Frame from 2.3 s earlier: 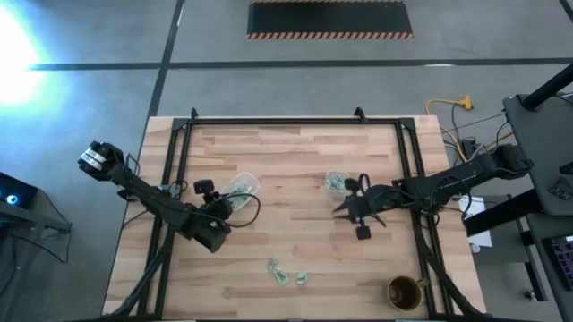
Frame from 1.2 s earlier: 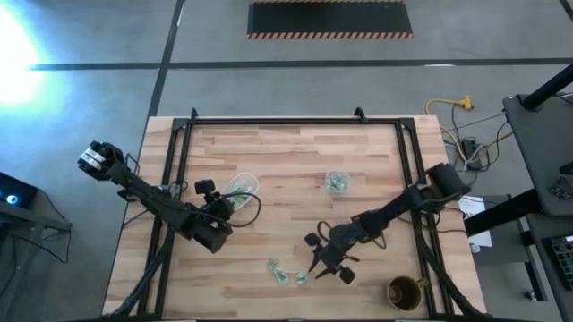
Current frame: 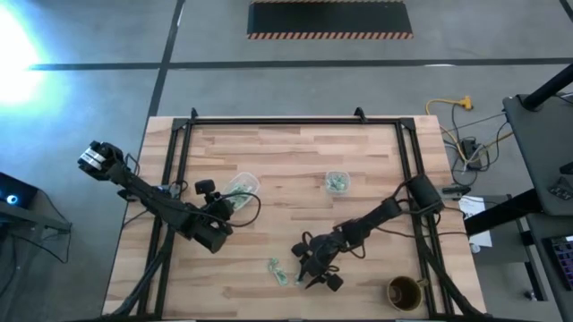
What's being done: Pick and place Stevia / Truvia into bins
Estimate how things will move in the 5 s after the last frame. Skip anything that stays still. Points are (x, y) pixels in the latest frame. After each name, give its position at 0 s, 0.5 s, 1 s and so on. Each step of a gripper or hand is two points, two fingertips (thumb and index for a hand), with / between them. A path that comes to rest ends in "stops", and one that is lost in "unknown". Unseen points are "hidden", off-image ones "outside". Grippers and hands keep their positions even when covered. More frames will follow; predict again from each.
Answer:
green sweetener packet: (300, 279) (299, 280) (303, 273) (314, 235) (326, 197) (336, 181) stops
robot's left gripper: (231, 195)/(234, 201) (231, 195)/(234, 201) (231, 195)/(234, 201) (231, 195)/(234, 201) (231, 194)/(234, 201) (232, 193)/(234, 200) (232, 193)/(234, 199) (232, 193)/(234, 199) (249, 206)/(251, 213) (266, 236)/(265, 244) (271, 255)/(269, 262)
robot's right gripper: (305, 288)/(299, 282) (301, 283)/(299, 281) (302, 274)/(302, 274) (310, 234)/(310, 234) (325, 197)/(325, 197) (337, 179)/(337, 179) (337, 180)/(337, 180) (337, 178)/(339, 173) (333, 186)/(335, 178) (331, 201)/(331, 194) (328, 206)/(328, 200)

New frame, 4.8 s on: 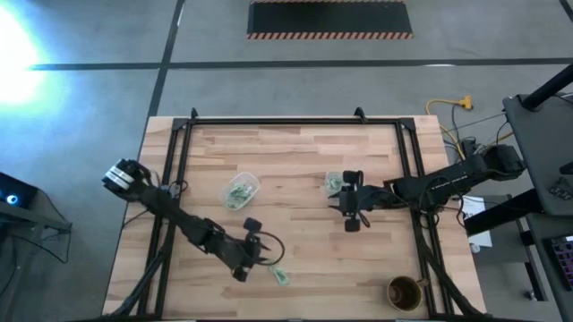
human hand: outside outside outside outside outside outside outside (73, 103)/(83, 108) (155, 41)/(161, 48) outside outside
robot's left gripper: (269, 250)/(268, 258) (273, 263)/(270, 270) (274, 261)/(271, 268) (272, 259)/(270, 267) (273, 259)/(270, 266) (272, 260)/(271, 262) (273, 254)/(273, 255) (266, 227)/(266, 227) (251, 205)/(251, 205) (236, 193)/(236, 193) (237, 193)/(237, 193)

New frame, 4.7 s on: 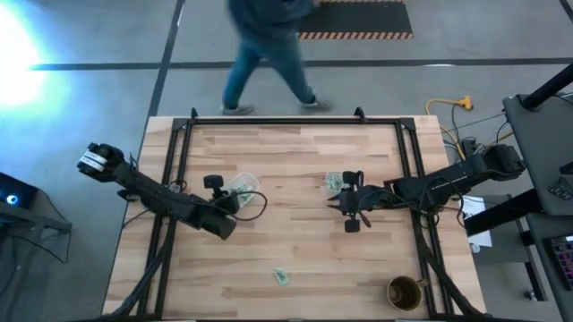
robot's left gripper: (237, 193)/(237, 193) (237, 193)/(237, 194) (236, 190)/(238, 197) (238, 194)/(240, 202) (234, 195)/(236, 202) (233, 196)/(236, 204) (233, 196)/(236, 204) (245, 218)/(245, 226) (258, 254)/(256, 263) (274, 268)/(270, 276) (281, 267)/(277, 275)
robot's right gripper: (328, 205)/(328, 201) (328, 207)/(328, 203) (325, 220)/(324, 217) (312, 251)/(310, 248) (296, 268)/(289, 260) (287, 276)/(278, 267) (285, 278)/(276, 269) (301, 268)/(293, 258) (320, 238)/(316, 227) (342, 222)/(339, 210) (345, 220)/(343, 208)

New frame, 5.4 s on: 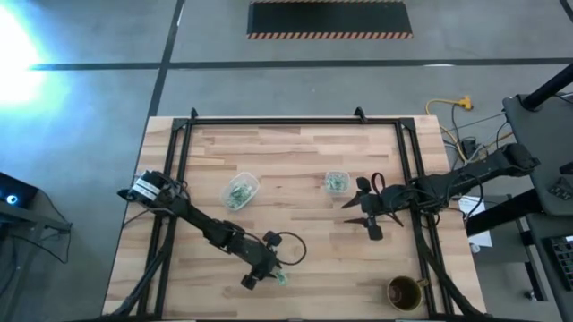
green sweetener packet: (281, 277) (281, 268) (270, 231) (251, 202) (230, 190) (235, 193) stops
robot's left gripper: (280, 269)/(277, 277) (278, 272)/(278, 272) (274, 227)/(274, 228) (248, 194)/(248, 194) (230, 186)/(230, 187) (233, 188)/(234, 189) (243, 182)/(247, 190) (257, 179)/(259, 189) (251, 169)/(252, 178) (232, 171)/(234, 180) (222, 170)/(224, 180)
robot's right gripper: (345, 221)/(342, 209) (345, 221)/(343, 209) (345, 221)/(342, 209) (345, 221)/(343, 209) (345, 221)/(343, 209) (345, 221)/(343, 209) (344, 221)/(342, 209) (344, 217)/(341, 204) (365, 207)/(362, 193) (379, 182)/(380, 169) (375, 184)/(377, 172)

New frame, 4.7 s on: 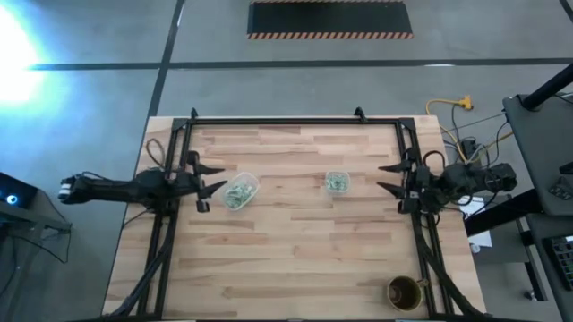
robot's left gripper: (227, 171)/(229, 180) (223, 172)/(225, 181) (223, 172)/(225, 181) (224, 173)/(225, 182) (226, 176)/(227, 185) (229, 183)/(229, 192) stops
robot's right gripper: (377, 182)/(378, 170) (373, 186)/(374, 174) (372, 200)/(371, 187) (366, 194)/(365, 182) (363, 192)/(363, 180) stops

